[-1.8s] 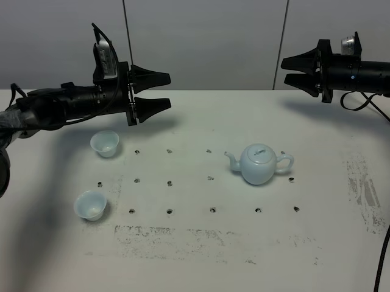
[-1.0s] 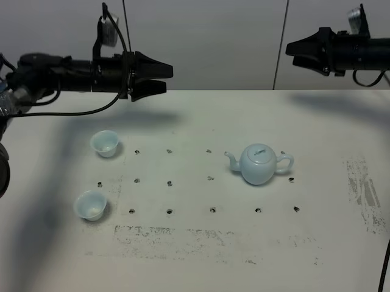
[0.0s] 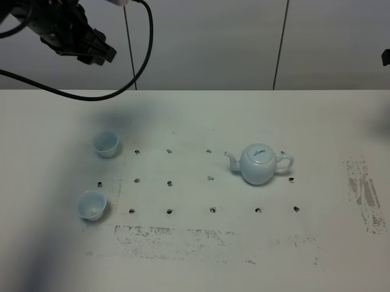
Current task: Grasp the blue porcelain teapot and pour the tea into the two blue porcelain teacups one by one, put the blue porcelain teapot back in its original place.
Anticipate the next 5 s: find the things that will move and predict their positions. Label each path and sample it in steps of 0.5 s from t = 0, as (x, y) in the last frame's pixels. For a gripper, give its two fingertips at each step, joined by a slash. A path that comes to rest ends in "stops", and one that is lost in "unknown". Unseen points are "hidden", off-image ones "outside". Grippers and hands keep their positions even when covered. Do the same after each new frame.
left gripper: (114, 55)/(101, 62) (118, 47)/(97, 55) (110, 59)/(97, 71) (101, 71)/(96, 86) (72, 69)/(71, 89) (43, 59)/(44, 84) outside outside outside outside outside

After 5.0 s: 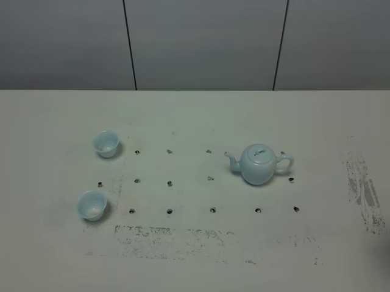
right gripper: outside outside (332, 122)/(335, 146) (312, 121)/(315, 144) (297, 132)/(298, 153) (293, 141)/(291, 162) (294, 153)/(287, 173) (295, 165)/(283, 185) (290, 160)/(278, 179) (284, 156)/(273, 174) (282, 174)/(268, 190)

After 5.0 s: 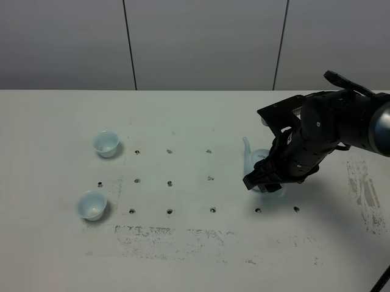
blue porcelain teapot: (263, 170) (263, 170) (262, 169) (264, 166) (263, 163) (262, 153) (228, 128) (194, 124) (168, 148) (148, 164) (139, 171)
right gripper: (282, 174)/(268, 190) (283, 180)/(270, 194) (280, 183)/(273, 191) (278, 183)/(275, 187) (277, 179)/(274, 184) (278, 169)/(275, 174) (249, 138)/(247, 142) (219, 128)/(218, 133) (194, 145)/(194, 150) (174, 157)/(174, 162) (164, 161)/(164, 165)

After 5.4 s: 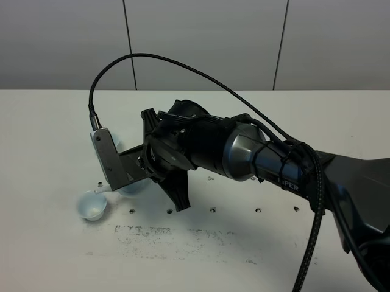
blue porcelain teapot: (132, 177) (130, 174) (125, 172) (123, 173) (123, 171) (124, 170) (125, 168) (126, 167) (124, 168) stops
right gripper: (155, 164)/(157, 168) (151, 159)/(153, 163) (145, 154)/(147, 158) (140, 153)/(143, 156) (138, 150)/(141, 153) stops

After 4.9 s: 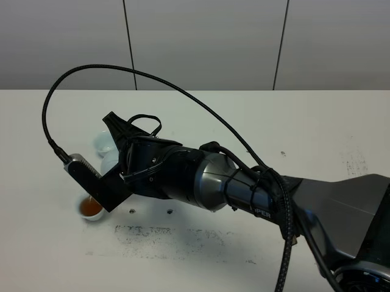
blue porcelain teapot: (121, 168) (126, 161) (125, 177) (132, 188) (139, 206) (141, 167) (165, 108) (158, 106) (147, 107) (138, 111) (139, 115)
right gripper: (136, 148)/(139, 151) (149, 148)/(151, 152) (151, 175)/(150, 179) (158, 196)/(155, 201) (163, 215)/(160, 220) (165, 172)/(162, 176) (187, 107)/(186, 111) (180, 101)/(180, 105) (168, 99)/(169, 104) (158, 101)/(160, 105) (157, 102)/(159, 105)

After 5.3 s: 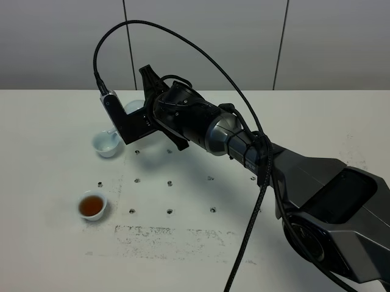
blue porcelain teapot: (139, 117) (139, 115) (139, 114) (137, 112) (136, 110) (135, 110) stops
right gripper: (156, 102)/(158, 105) (155, 100)/(157, 103) (153, 98)/(156, 101) (150, 95)/(153, 97) (148, 93)/(151, 95) (147, 92)/(150, 94) (145, 91)/(148, 93) stops

